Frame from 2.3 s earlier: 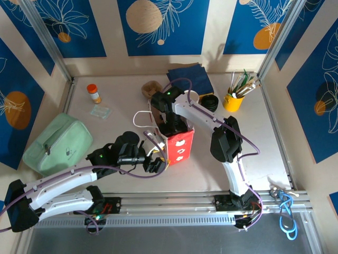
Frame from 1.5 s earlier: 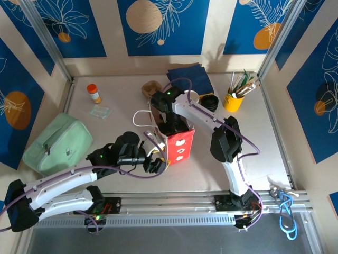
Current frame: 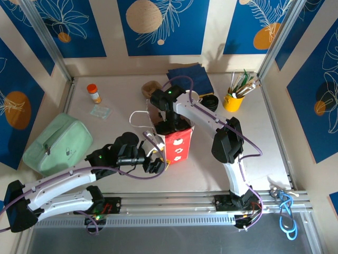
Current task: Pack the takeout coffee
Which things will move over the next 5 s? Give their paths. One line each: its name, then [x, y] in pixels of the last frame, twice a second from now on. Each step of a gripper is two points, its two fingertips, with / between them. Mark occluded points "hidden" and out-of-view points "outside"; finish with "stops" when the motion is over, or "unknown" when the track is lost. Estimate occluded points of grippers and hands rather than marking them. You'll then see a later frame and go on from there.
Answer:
robot's left gripper: [163, 149]/[170, 162] [163, 149]/[170, 162] [163, 150]/[170, 162] [164, 150]/[170, 162] [164, 150]/[170, 162] [163, 151]/[170, 163] [163, 151]/[170, 163] [163, 151]/[170, 163] [163, 151]/[170, 163] [160, 148]/[168, 162] [152, 143]/[163, 157]
robot's right gripper: [164, 142]/[182, 135] [164, 141]/[182, 134] [164, 140]/[181, 133] [166, 138]/[179, 134] [166, 138]/[178, 133] [164, 136]/[177, 131] [164, 132]/[177, 127] [161, 124]/[173, 119] [160, 115]/[174, 111] [166, 107]/[180, 104] [186, 96]/[202, 94]

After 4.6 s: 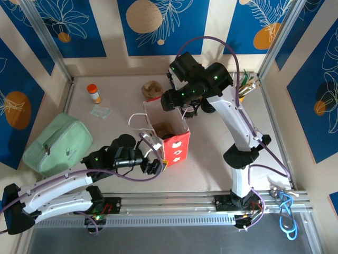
robot's left gripper: [159, 148]/[167, 162] [151, 143]/[162, 156] [141, 144]/[155, 156] [122, 144]/[140, 151] [120, 144]/[138, 150] stops
robot's right gripper: [167, 106]/[181, 102] [191, 94]/[208, 93] [222, 93]/[239, 96] [233, 92]/[249, 96] [230, 92]/[244, 97] [229, 96]/[242, 101] [232, 93]/[244, 98] [233, 93]/[241, 97] [234, 94]/[239, 96] [236, 92]/[238, 93] [243, 85]/[243, 85]

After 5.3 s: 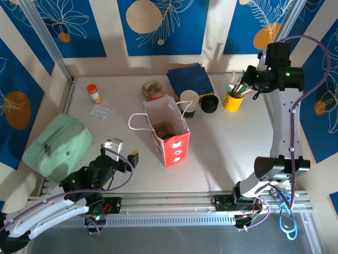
white wrapped straw: [232, 86] [219, 81] [202, 81] [179, 95] [176, 110] [168, 122] [162, 128] hidden hidden hidden hidden
robot's right gripper: [247, 81]/[247, 81] [235, 81]/[235, 81] [225, 82]/[225, 82] [203, 91]/[203, 91] [192, 103]/[192, 103] [177, 114]/[177, 114] [167, 120]/[169, 119] [166, 106]/[177, 103] [201, 73]/[214, 74] [196, 73]/[208, 74] [195, 78]/[206, 78]

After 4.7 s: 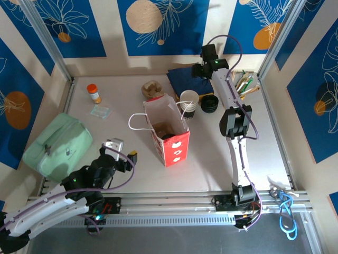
navy blue napkin: [189, 80] [189, 80] [189, 80] [189, 80] [190, 78] [192, 74] [196, 58] [186, 63] [165, 94] [156, 111] [153, 120]
robot's left gripper: [116, 146]/[134, 151] [117, 144]/[135, 148] [117, 143]/[134, 147] [116, 140]/[133, 144] [115, 139]/[133, 144] [115, 139]/[133, 144] [114, 139]/[132, 143] [118, 138]/[136, 143] [119, 136]/[136, 142] stops
robot's right gripper: [196, 74]/[207, 74] [193, 81]/[204, 81] [192, 83]/[203, 82] [191, 87]/[202, 86] [193, 86]/[199, 86] [195, 82]/[197, 82] [203, 56]/[204, 56] [203, 58]/[204, 58] [177, 95]/[178, 95] [168, 111]/[168, 111] [167, 120]/[167, 120]

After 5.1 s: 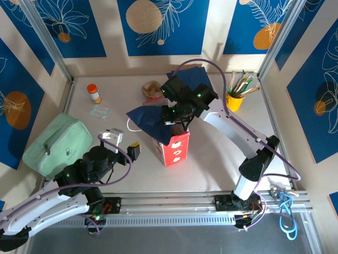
navy blue napkin: [153, 122] [161, 123] [163, 127] [164, 131] stops
robot's right gripper: [167, 121]/[167, 121] [170, 130]/[171, 130] [168, 129]/[174, 128] [163, 120]/[171, 118] [163, 108]/[172, 107] [187, 80]/[200, 79] [209, 67]/[224, 69] [202, 69]/[215, 70] [199, 79]/[211, 79] [194, 85]/[206, 83] [190, 85]/[202, 83]

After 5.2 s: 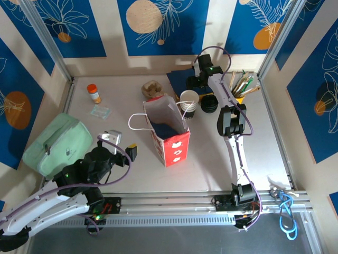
navy blue napkin: [190, 82] [190, 82] [190, 82] [191, 81] [192, 78] [196, 69] [196, 57] [192, 53] [179, 75] [165, 98] [157, 112]
robot's right gripper: [190, 87]/[202, 84] [191, 89]/[202, 86] [193, 89]/[201, 86] [194, 88]/[199, 87] [196, 83]/[199, 83] [201, 74]/[201, 74] [207, 55]/[208, 55] [205, 52]/[206, 52] [191, 67]/[192, 67] [171, 101]/[171, 101] [168, 117]/[168, 117]

